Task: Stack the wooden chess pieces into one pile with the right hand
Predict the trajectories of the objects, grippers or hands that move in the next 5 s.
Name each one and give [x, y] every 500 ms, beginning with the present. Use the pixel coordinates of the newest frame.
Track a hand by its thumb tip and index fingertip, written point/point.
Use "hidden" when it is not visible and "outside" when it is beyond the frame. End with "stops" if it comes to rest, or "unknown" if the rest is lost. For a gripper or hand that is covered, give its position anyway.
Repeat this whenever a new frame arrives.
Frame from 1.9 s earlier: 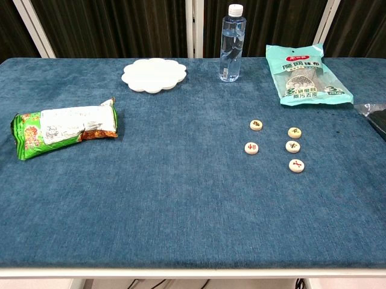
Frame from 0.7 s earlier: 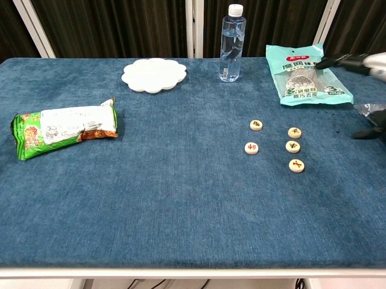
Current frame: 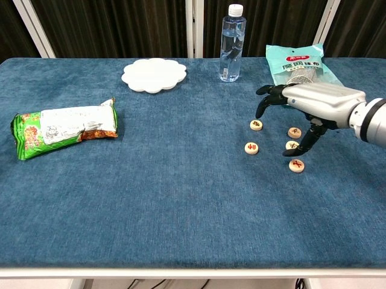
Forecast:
wooden chess piece with red character: [252, 148] [252, 148] [252, 148] [258, 143] [287, 146] [299, 156] [299, 161] stops
silver and black robot hand: [284, 154]/[258, 117] [265, 155]/[248, 131] [259, 155]/[249, 142] [265, 148]/[255, 137] [295, 151]/[282, 139] [307, 160]/[294, 149] [307, 166]/[294, 155] [308, 168]/[290, 154] [316, 152]/[290, 130] [307, 151]/[281, 127] [301, 152]/[284, 136]

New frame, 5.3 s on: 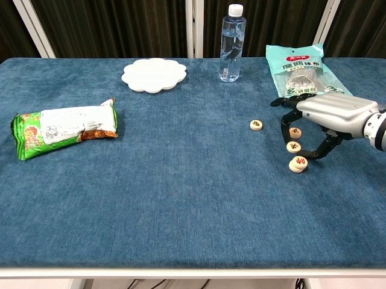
wooden chess piece with black character: [294, 147] [299, 132] [311, 149] [305, 154] [302, 158] stops
silver and black robot hand: [299, 153]/[288, 142] [303, 138]/[293, 126] [317, 155]/[303, 143] [311, 160]/[298, 148] [308, 164]/[295, 152] [310, 164]/[294, 151] [309, 148]/[290, 132] [289, 129]/[272, 112] [272, 129]/[257, 113] [264, 131]/[250, 116] [262, 131]/[252, 120]

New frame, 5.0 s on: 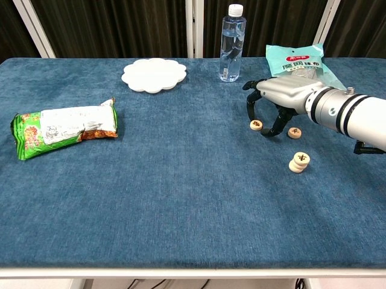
wooden chess piece with dense black character: [256, 125] [258, 125] [274, 124] [302, 134] [310, 151] [306, 155] stops
silver and black robot hand: [262, 131]/[252, 120] [263, 130]/[255, 121] [279, 129]/[269, 119] [308, 140]/[296, 129] [317, 157]/[304, 144] [312, 161]/[299, 149] [311, 161]/[298, 149] [319, 148]/[298, 129] [321, 140]/[295, 114] [310, 141]/[290, 119] [303, 141]/[291, 127]

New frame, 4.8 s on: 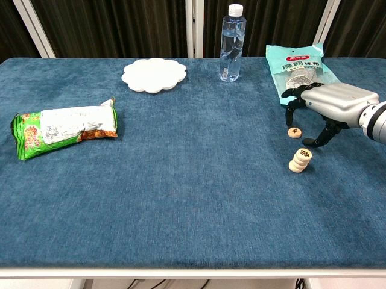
wooden chess piece with black character: [294, 132] [296, 134] [299, 128] [320, 126] [312, 144] [308, 148] [308, 152] [306, 151] stops
silver and black robot hand: [303, 141]/[289, 126] [302, 141]/[292, 128] [304, 134]/[296, 123] [326, 132]/[316, 119] [318, 150]/[306, 138] [315, 154]/[303, 142] [314, 158]/[302, 146] [312, 157]/[300, 144] [314, 155]/[294, 140] [318, 158]/[298, 142] [318, 160]/[298, 144]

